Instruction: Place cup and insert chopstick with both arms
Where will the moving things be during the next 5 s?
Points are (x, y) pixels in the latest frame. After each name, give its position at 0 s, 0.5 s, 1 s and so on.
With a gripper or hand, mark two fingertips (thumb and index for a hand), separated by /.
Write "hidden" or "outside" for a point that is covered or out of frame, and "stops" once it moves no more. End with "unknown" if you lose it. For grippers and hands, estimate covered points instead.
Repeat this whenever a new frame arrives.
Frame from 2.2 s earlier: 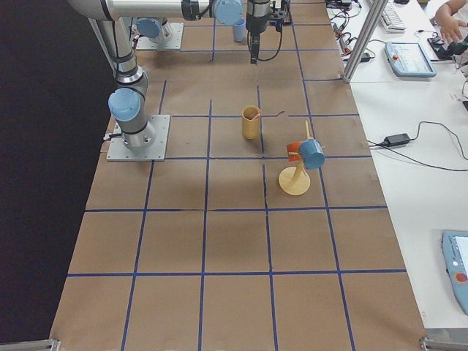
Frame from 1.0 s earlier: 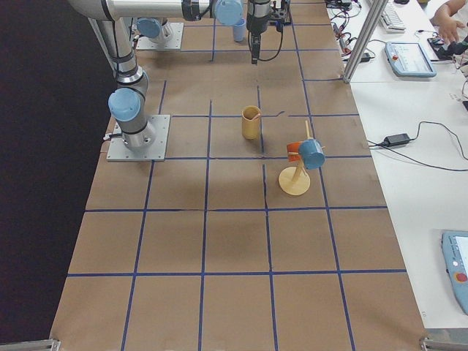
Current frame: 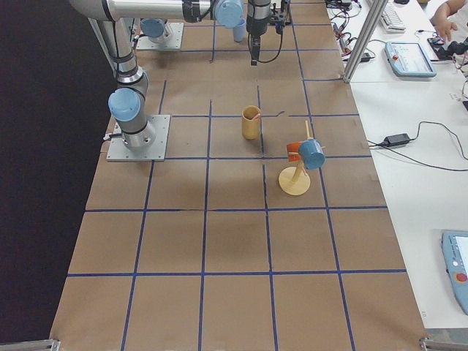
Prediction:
robot's left gripper: outside outside outside/(238, 3) (236, 7)/(238, 15) (236, 14)/(238, 22) (236, 19)/(237, 24) (239, 20)/(239, 21) (247, 25)/(247, 25) (251, 39)/(252, 39) (255, 56)/(256, 57) (255, 60)/(256, 62)
robot's right gripper: (253, 51)/(253, 65) (254, 52)/(258, 67) (257, 63)/(267, 77) (254, 84)/(269, 97) (245, 95)/(265, 104) (241, 103)/(262, 109) (245, 106)/(266, 109) (243, 112)/(265, 113) (243, 113)/(264, 114) (244, 115)/(265, 116) (246, 118)/(263, 119)

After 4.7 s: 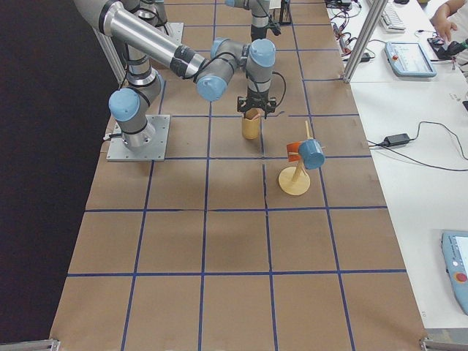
pink chopstick: (254, 119) (254, 119) (255, 119) (255, 118) (255, 117) (257, 114) (260, 109) (263, 104) (267, 92) (267, 69) (266, 48)
person's hand: (457, 29)/(450, 40) (457, 29)/(450, 40) (459, 28)/(452, 40) (462, 28)/(456, 41) (465, 28)/(460, 41) stops
robot's left gripper: (256, 59)/(256, 60) (255, 59)/(256, 62) (254, 42)/(258, 51) (250, 5)/(251, 14) outside stops
robot's right gripper: (245, 117)/(265, 117) (247, 118)/(262, 119) (250, 119)/(258, 119) (253, 118)/(258, 118) (254, 118)/(257, 118) (255, 118)/(257, 118) (259, 115)/(261, 115) (263, 103)/(266, 103) (267, 84)/(270, 84) (267, 61)/(270, 61) (264, 45)/(266, 45)

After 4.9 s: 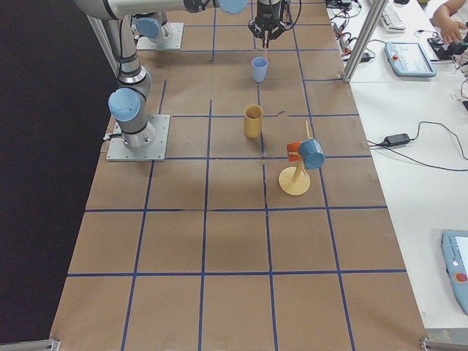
pink chopstick: (266, 48) (265, 49) (264, 50) (263, 53) (262, 55) (261, 60) (261, 65) stops
robot's right gripper: (264, 46)/(266, 46) (262, 42)/(264, 42) (263, 48)/(265, 48) (261, 52)/(263, 53) (260, 54)/(262, 54) (256, 49)/(268, 50) (260, 36)/(280, 38) (263, 31)/(278, 39) (267, 36)/(273, 49) (258, 41)/(261, 56) (255, 43)/(256, 57)

